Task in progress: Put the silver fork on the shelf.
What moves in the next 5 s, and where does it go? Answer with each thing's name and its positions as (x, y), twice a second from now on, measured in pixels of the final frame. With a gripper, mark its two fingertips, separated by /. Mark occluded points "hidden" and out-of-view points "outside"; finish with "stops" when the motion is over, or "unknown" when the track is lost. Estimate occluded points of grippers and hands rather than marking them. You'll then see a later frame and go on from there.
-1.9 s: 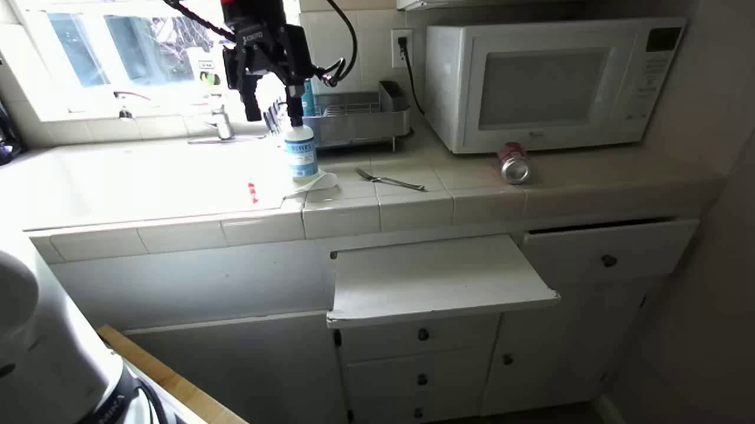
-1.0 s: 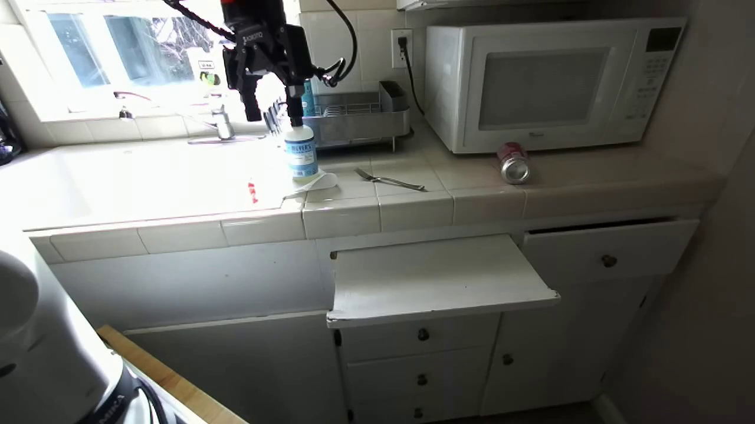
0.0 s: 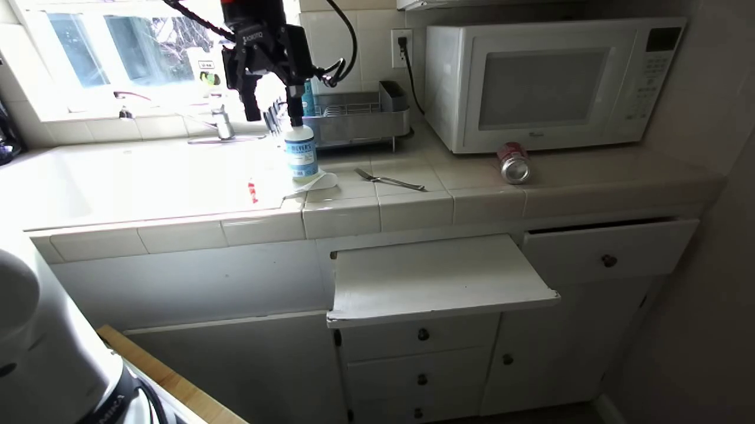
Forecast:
gripper: (299, 117)/(259, 122) (325, 115)/(276, 120) (373, 120)/(327, 127) (389, 138)/(354, 146) (395, 144)/(366, 154) (394, 144)/(366, 153) (389, 143)/(363, 154) (392, 151)/(370, 164) (393, 165)/(373, 177) (390, 176)/(376, 186) (387, 176)/(378, 183)

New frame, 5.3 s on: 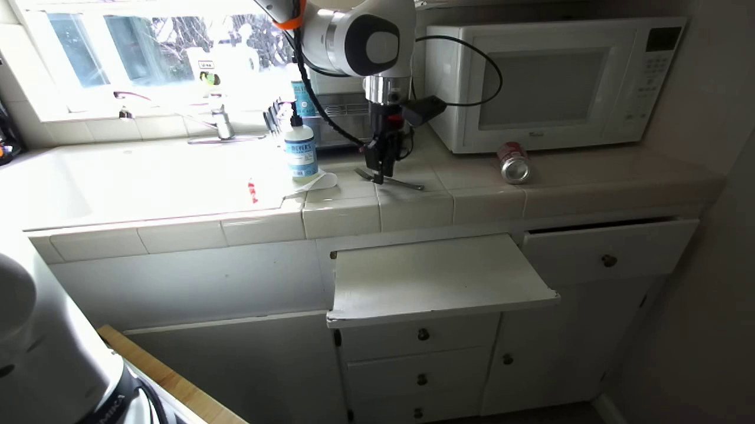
silver fork: (389, 180) (388, 179) (390, 178) (395, 172) (424, 178) (443, 212) (446, 240) (447, 256) (447, 271) stops
gripper: (389, 176)/(380, 183) (391, 177)/(382, 185) (389, 181)/(387, 182) (391, 175)/(390, 176) (425, 173)/(423, 174) (447, 215)/(444, 216) (440, 237)/(437, 239) (440, 254)/(438, 256) (444, 268)/(442, 270) (440, 266)/(438, 268) (447, 257)/(431, 267)

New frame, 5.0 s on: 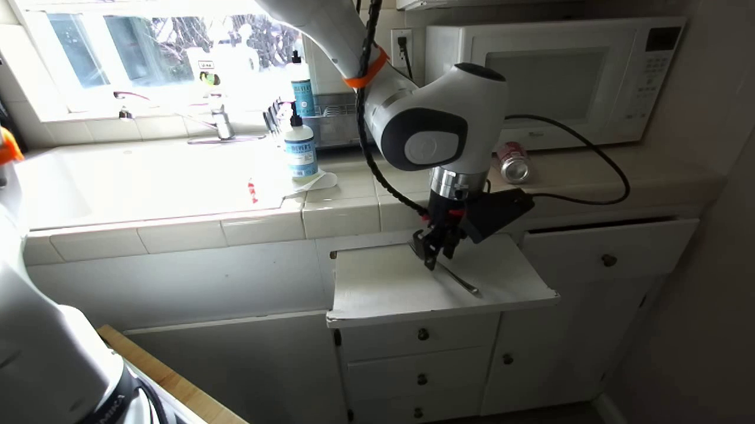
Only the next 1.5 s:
gripper: (447, 257)/(431, 267) (463, 233)/(426, 244) (467, 177)/(413, 169) (462, 158)/(404, 145)

